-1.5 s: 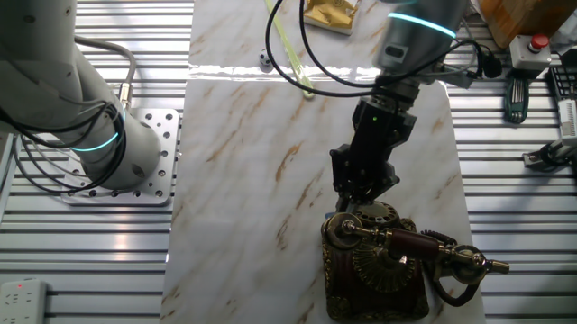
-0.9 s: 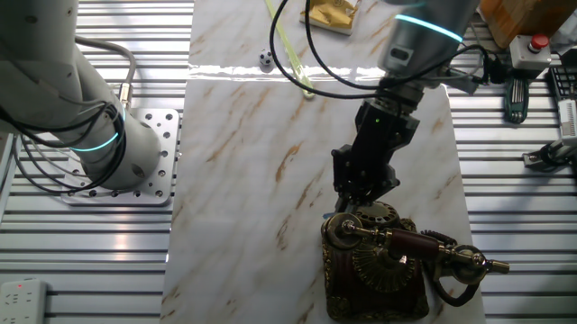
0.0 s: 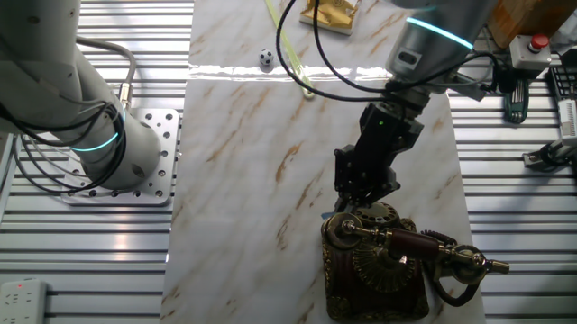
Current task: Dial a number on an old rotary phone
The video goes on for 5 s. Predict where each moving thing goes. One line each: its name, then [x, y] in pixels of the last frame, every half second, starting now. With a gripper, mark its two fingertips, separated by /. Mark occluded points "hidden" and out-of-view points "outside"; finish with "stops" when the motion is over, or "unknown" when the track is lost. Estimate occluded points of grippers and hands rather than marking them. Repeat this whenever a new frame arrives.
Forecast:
small blue-handled tool: [335, 216] [334, 215] [332, 214] [331, 213] [330, 212] [328, 212] [326, 211] [326, 210] [326, 209] [325, 208] [323, 206]

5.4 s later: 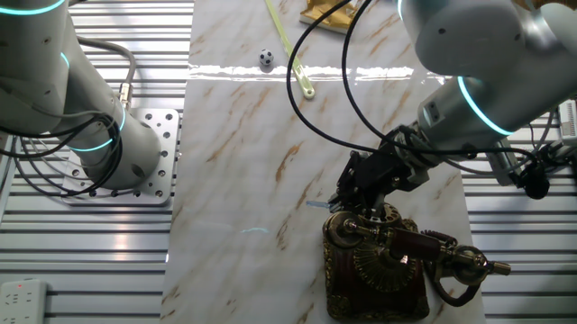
small blue-handled tool: [323, 204] [323, 203] [324, 201] [326, 200] [327, 198] [327, 198] [328, 197] [330, 195] [331, 194] [333, 192] [335, 190]
gripper: [334, 206]/[335, 209] [335, 204]/[336, 208] [336, 203]/[336, 207] [338, 202]/[338, 205] [340, 200]/[340, 204] [340, 199]/[340, 203] [341, 198]/[341, 202] [342, 197]/[342, 200] [343, 196]/[343, 199] [344, 194]/[344, 198] [346, 193]/[346, 196]

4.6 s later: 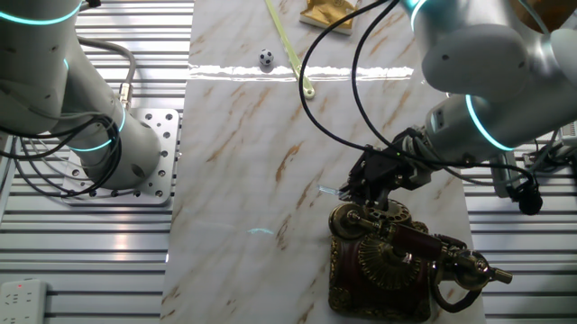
small blue-handled tool: [334, 192] [335, 190] [336, 189] [337, 189] [339, 189] [341, 188] [344, 187] stops
gripper: [344, 194]/[344, 198] [346, 193]/[346, 196] [347, 192]/[347, 195] [349, 191]/[349, 194] [352, 190]/[352, 193] [352, 190]/[352, 193] [355, 190]/[355, 193] stops

